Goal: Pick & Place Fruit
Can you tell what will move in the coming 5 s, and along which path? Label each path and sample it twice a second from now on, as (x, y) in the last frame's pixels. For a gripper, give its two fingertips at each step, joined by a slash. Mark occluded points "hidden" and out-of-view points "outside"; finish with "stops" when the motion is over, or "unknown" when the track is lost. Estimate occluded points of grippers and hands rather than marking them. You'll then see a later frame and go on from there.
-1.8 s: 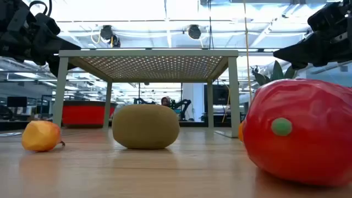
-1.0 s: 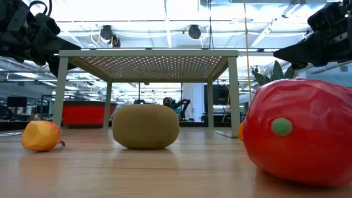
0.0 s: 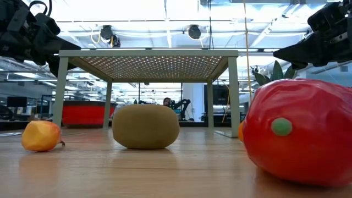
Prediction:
robot's left gripper: (99, 54)/(92, 43) (99, 54)/(92, 43) (99, 54)/(92, 43) (101, 46)/(96, 35) (99, 14)/(98, 2) (123, 18)/(127, 10) (113, 41)/(122, 39) (98, 55)/(108, 54) (97, 55)/(109, 53) (94, 68)/(107, 67) (91, 78)/(104, 78)

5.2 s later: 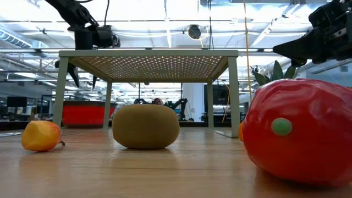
red and gray colander: (87, 114) (87, 114) (87, 114) (87, 114) (87, 114) (86, 114) (85, 100) (83, 87) (81, 74) (99, 58) (116, 43)
robot's left gripper: (90, 80)/(103, 81) (77, 85)/(92, 88) (65, 81)/(80, 86) (59, 94)/(75, 99) (61, 103)/(77, 106) (65, 106)/(69, 107) (69, 106)/(69, 106) (71, 88)/(71, 88) (73, 68)/(73, 68) (98, 55)/(98, 55) (114, 45)/(114, 45)
robot's right gripper: (273, 52)/(273, 52) (273, 52)/(273, 52) (273, 52)/(273, 52) (273, 52)/(273, 52) (273, 52)/(273, 52) (273, 52)/(273, 52) (273, 52)/(273, 52) (273, 52)/(273, 52) (273, 52)/(273, 52) (273, 50)/(272, 50) (272, 26)/(272, 26)

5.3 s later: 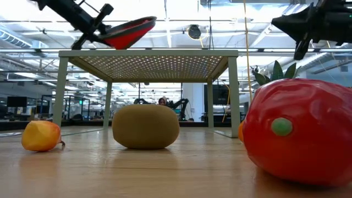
red and gray colander: (126, 34) (144, 27) (161, 20) (173, 17) (181, 13) (184, 5) (187, 1) (192, 0) (196, 0) (199, 0) (204, 2)
robot's left gripper: (126, 41)/(126, 41) (148, 39)/(148, 39) (156, 29)/(156, 29) (163, 23)/(163, 23) (168, 18)/(168, 18) (171, 9)/(171, 9) outside outside outside outside outside
robot's right gripper: (271, 23)/(271, 24) (259, 5)/(259, 5) outside outside outside outside outside (217, 3)/(217, 3) (217, 7)/(217, 7) (207, 3)/(207, 3) (210, 4)/(210, 4)

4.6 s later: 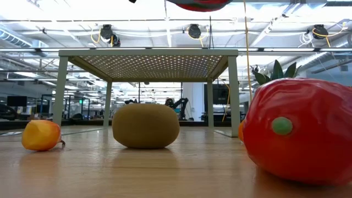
red and gray colander: (200, 0) (205, 2) (206, 4) (205, 1) (203, 1) (200, 1) (195, 2) (180, 8) (165, 16) (159, 24) (156, 23)
robot's left gripper: outside outside outside outside outside outside outside (166, 3)/(166, 3) (154, 20)/(154, 20) (149, 32)/(149, 32) (142, 33)/(142, 33)
robot's right gripper: (206, 2)/(206, 2) (211, 8)/(211, 8) (211, 16)/(211, 16) (212, 8)/(212, 8) outside outside outside outside outside outside outside

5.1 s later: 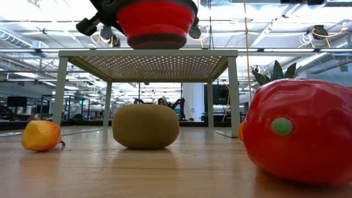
red and gray colander: (155, 22) (138, 19) (130, 23) (129, 27) (126, 24) (126, 18) (127, 23) (127, 29) stops
robot's left gripper: (139, 34)/(139, 34) (118, 24)/(118, 24) (114, 34)/(114, 34) (118, 37)/(118, 37) (114, 28)/(114, 28) (120, 31)/(120, 31) (114, 37)/(114, 37) (117, 43)/(117, 43) stops

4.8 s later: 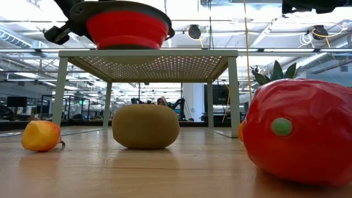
robot's left gripper: (115, 43)/(116, 43) (112, 45)/(114, 44) (109, 46)/(117, 40) (107, 48)/(119, 39) (102, 33)/(113, 23) (104, 24)/(106, 21) (101, 16)/(101, 16) (98, 10)/(98, 10) outside outside outside
robot's right gripper: outside outside outside outside outside outside (264, 1)/(264, 1) (263, 13)/(263, 13) (264, 14)/(264, 14) (264, 19)/(264, 19) (264, 19)/(264, 19)

